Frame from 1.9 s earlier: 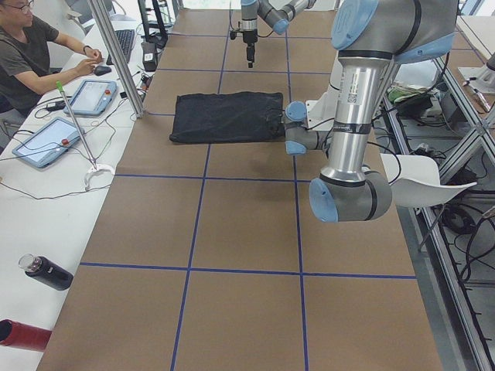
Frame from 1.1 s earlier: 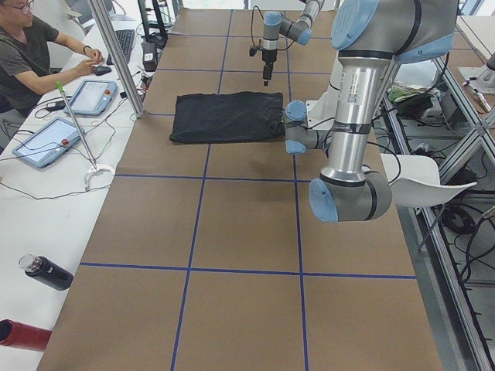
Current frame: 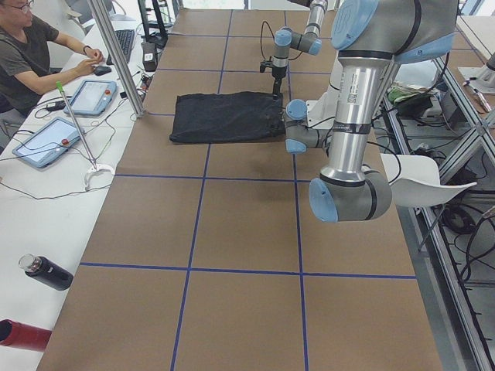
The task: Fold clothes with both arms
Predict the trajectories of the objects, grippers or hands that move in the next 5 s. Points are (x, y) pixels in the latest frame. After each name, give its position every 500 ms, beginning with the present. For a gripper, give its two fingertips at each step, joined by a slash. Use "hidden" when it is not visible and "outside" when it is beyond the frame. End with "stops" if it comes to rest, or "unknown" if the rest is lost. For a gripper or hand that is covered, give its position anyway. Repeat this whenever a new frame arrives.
black garment: (227, 117) (227, 117) (228, 117) (229, 117) (230, 117) (236, 116) (241, 115) (239, 115) (229, 115) (223, 116) (223, 117)
robot's left gripper: (285, 129)/(285, 128) (285, 129)/(284, 129) (284, 129)/(284, 129) (284, 129)/(284, 129) (286, 126)/(286, 126) (299, 127)/(299, 126) (307, 119)/(307, 118) (282, 109)/(282, 108) (235, 111)/(235, 110) (211, 117)/(211, 117) (206, 118)/(206, 117)
robot's right gripper: (277, 99)/(280, 91) (277, 99)/(279, 92) (278, 98)/(278, 96) (277, 97)/(277, 97) (283, 95)/(283, 95) (297, 90)/(297, 90) (296, 85)/(296, 84) (269, 75)/(269, 75) (240, 73)/(241, 73) (219, 80)/(220, 80) (215, 83)/(215, 82)

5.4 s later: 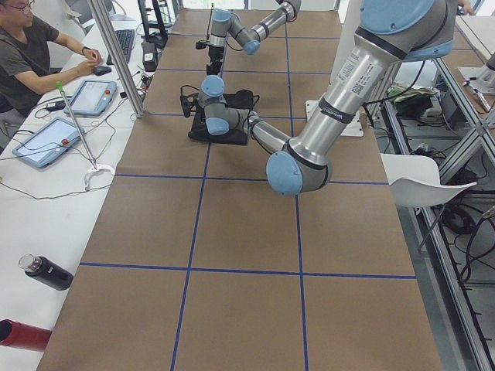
robot's right gripper: (213, 82)/(216, 81) (211, 82)/(218, 78) (223, 93)/(226, 88) (232, 101)/(231, 96) (229, 99)/(228, 94) (228, 100)/(227, 96) (225, 102)/(225, 98) (225, 102)/(224, 98) (225, 100)/(225, 100) (221, 95)/(221, 95) (216, 91)/(216, 91)

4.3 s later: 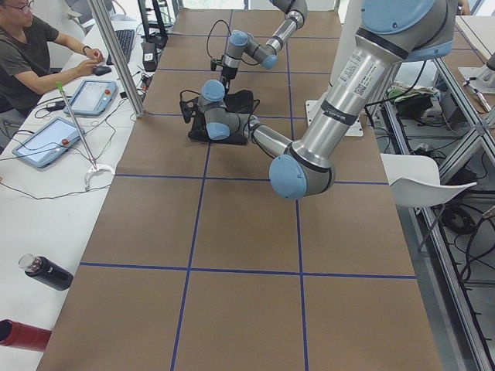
robot's left gripper: (204, 129)/(199, 111) (206, 127)/(200, 109) (206, 127)/(201, 109) (205, 126)/(200, 108) (201, 125)/(198, 106) (197, 146)/(198, 127) (180, 179)/(185, 159) (166, 220)/(178, 200) (171, 244)/(184, 224) (178, 258)/(193, 238) (194, 263)/(209, 242)
robot's right gripper: (224, 98)/(224, 98) (218, 92)/(218, 92) (216, 91)/(216, 91) (213, 90)/(213, 88) (207, 77)/(207, 69) (213, 51)/(212, 44) (226, 36)/(226, 28) (232, 29)/(234, 21) (236, 20)/(238, 11) (243, 11)/(243, 4) (249, 6)/outside

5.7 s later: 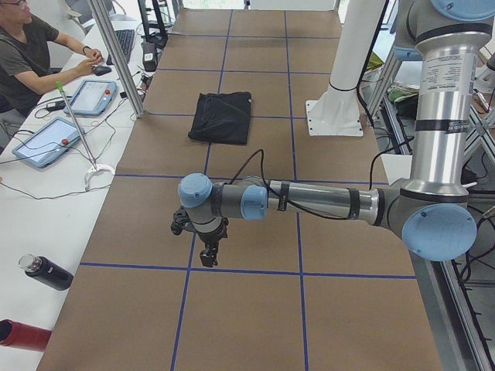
robot's left gripper: (215, 262)/(225, 237) (221, 269)/(231, 245) (220, 271)/(231, 246) (220, 272)/(231, 246) (217, 276)/(227, 249) (215, 277)/(225, 250) (213, 274)/(223, 247) (214, 270)/(221, 242) stops

